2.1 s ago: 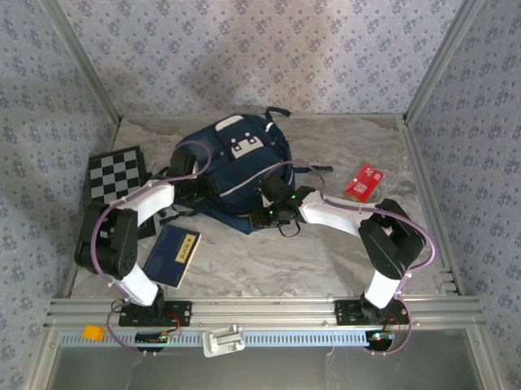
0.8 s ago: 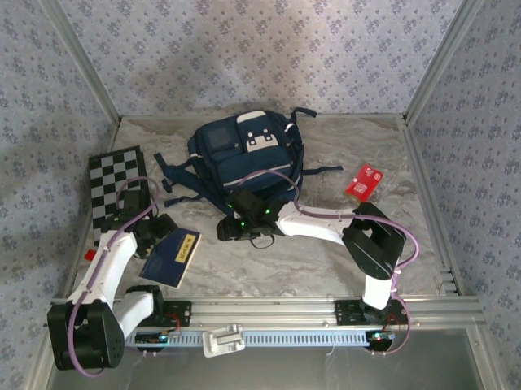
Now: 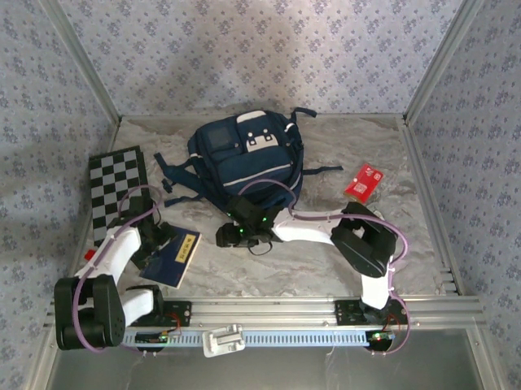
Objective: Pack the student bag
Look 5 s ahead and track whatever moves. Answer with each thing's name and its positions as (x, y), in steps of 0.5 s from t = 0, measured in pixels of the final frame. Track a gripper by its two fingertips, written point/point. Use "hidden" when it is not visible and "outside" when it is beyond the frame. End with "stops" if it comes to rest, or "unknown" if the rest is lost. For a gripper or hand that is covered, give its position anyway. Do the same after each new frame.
blue book with yellow label: (172, 256) (179, 255) (186, 254) (186, 254) (195, 248) (196, 248) (196, 248) (196, 248) (195, 247) (197, 240) (206, 212)
robot's left gripper: (148, 259)/(170, 239) (159, 260)/(179, 239) (171, 261)/(190, 240) (163, 263)/(183, 241) (180, 263)/(199, 244) (178, 262)/(194, 244) (180, 262)/(193, 248) (179, 262)/(193, 248) (179, 261)/(192, 248) (174, 258)/(188, 243) (164, 226)/(180, 206)
robot's right gripper: (221, 241)/(234, 241) (206, 241)/(219, 242) (206, 225)/(219, 226) (206, 241)/(219, 241) (207, 233)/(220, 234) (208, 240)/(222, 240) (206, 245)/(217, 245) (207, 244)/(216, 243) (209, 241)/(210, 241) (207, 237)/(207, 237) (212, 207)/(212, 207)

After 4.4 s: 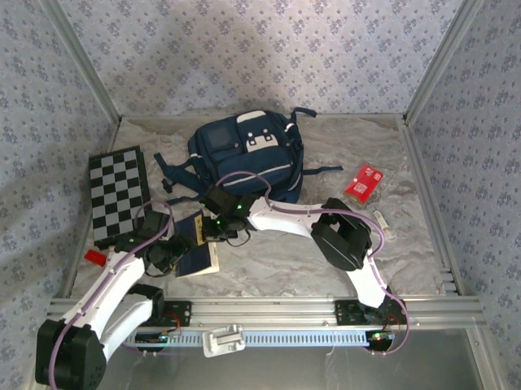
blue book with yellow label: (195, 245) (204, 218) (214, 190) (220, 173) (224, 170) (231, 165) (231, 164) (249, 170) (290, 184) (309, 196) (312, 196)
robot's left gripper: (176, 262)/(190, 248) (162, 233)/(178, 214) (181, 200)/(193, 183) (203, 189)/(211, 180) (214, 179)/(215, 178) (224, 169)/(225, 168) (221, 169)/(222, 168) (216, 180)/(224, 175) (226, 186)/(243, 188) (244, 180)/(261, 193) (257, 181)/(263, 188)
robot's right gripper: (207, 238)/(207, 238) (208, 218)/(208, 218) (234, 175)/(235, 175) (237, 170)/(237, 170) (242, 170)/(245, 172) (239, 171)/(250, 182) (245, 167)/(247, 171) (256, 175)/(257, 175) (304, 192)/(304, 192) (320, 202)/(320, 203) (322, 202)/(322, 203)

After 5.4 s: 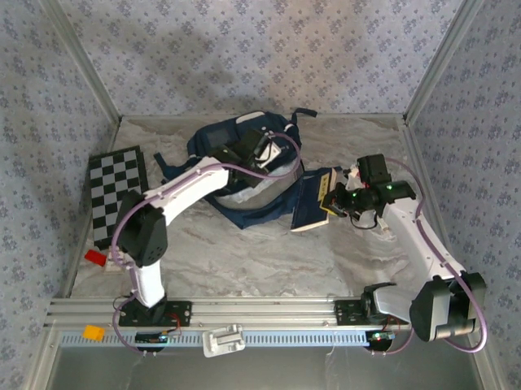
navy blue backpack: (245, 167) (245, 174) (244, 179) (243, 182) (242, 182) (240, 181) (239, 181) (239, 181) (240, 181) (248, 180) (256, 176)
blue book with yellow label: (313, 200) (269, 186) (251, 180) (249, 181) hidden hidden hidden hidden hidden hidden hidden
robot's left gripper: (256, 169)/(256, 169) (250, 149)/(250, 149) (248, 148)/(248, 148) (245, 152)/(245, 152) (246, 152)/(246, 152) (250, 166)/(254, 168) (196, 176)/(211, 171) (182, 194)/(194, 183) (191, 192)/(196, 186) (204, 192)/(204, 192) (221, 197)/(221, 197)
robot's right gripper: (322, 206)/(322, 206) (281, 195)/(281, 195) (261, 176)/(267, 178) (267, 194)/(276, 196) (260, 190)/(260, 190) (276, 196)/(283, 196) (275, 212)/(284, 212) (256, 222)/(265, 222) (256, 220)/(266, 220) (268, 197)/(280, 198) (276, 194)/(293, 194)

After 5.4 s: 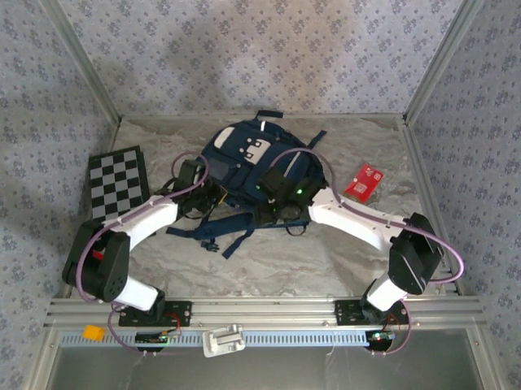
navy blue backpack: (261, 173) (267, 174) (272, 175) (274, 175) (274, 175) (274, 175) (271, 175) (265, 172) (261, 170) stops
robot's left gripper: (225, 195)/(225, 194) (232, 198)/(232, 198) (242, 202)/(242, 202) (244, 202)/(244, 202) (243, 202)/(243, 201) (243, 201)/(243, 201) (240, 198)/(240, 198) (222, 186)/(222, 186) (219, 190)/(225, 180) (242, 212)/(248, 201) (248, 212)/(248, 212)
robot's right gripper: (262, 217)/(279, 215) (246, 220)/(259, 219) (253, 210)/(267, 212) (265, 212)/(275, 213) (262, 216)/(270, 215) (267, 215)/(270, 215) (270, 215)/(270, 215) (282, 223)/(282, 223) (264, 223)/(265, 223) (262, 225)/(263, 225) (262, 226)/(262, 226)

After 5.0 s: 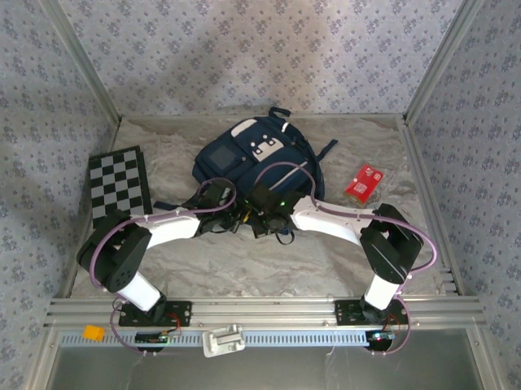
robot's left gripper: (248, 212)/(248, 212) (232, 201)/(232, 200) (227, 187)/(229, 183) (231, 207)/(238, 196) (242, 207)/(242, 206) (223, 200)/(223, 200) (218, 187)/(222, 182) (229, 216)/(237, 204) (239, 211)/(241, 208) (233, 205)/(233, 205) (212, 204)/(212, 204)
robot's right gripper: (262, 226)/(262, 226) (280, 225)/(280, 225) (255, 223)/(256, 223) (255, 224)/(255, 224) (256, 223)/(256, 223) (283, 222)/(284, 222) (255, 222)/(255, 222) (255, 221)/(255, 221) (255, 221)/(255, 221) (270, 219)/(270, 219) (304, 213)/(305, 213)

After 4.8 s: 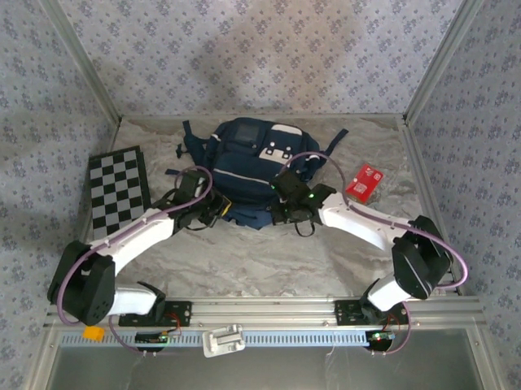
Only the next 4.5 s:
navy blue backpack: (256, 167) (247, 171) (247, 171) (247, 171) (247, 171) (248, 169) (246, 172) (243, 174) (239, 175) (235, 175)
robot's left gripper: (227, 205)/(227, 205) (211, 205)/(211, 205) (212, 205)/(212, 205) (212, 205)/(212, 205) (213, 205)/(213, 205) (218, 206)/(218, 205) (207, 204)/(208, 204) (198, 203)/(198, 203) (188, 202)/(188, 202) (183, 201)/(187, 194)
robot's right gripper: (281, 214)/(281, 214) (283, 218)/(284, 217) (261, 220)/(272, 216) (253, 220)/(265, 214) (254, 219)/(256, 218) (234, 219)/(235, 219) (255, 221)/(255, 221) (276, 214)/(276, 214) (303, 194)/(303, 194) (284, 199)/(290, 198)

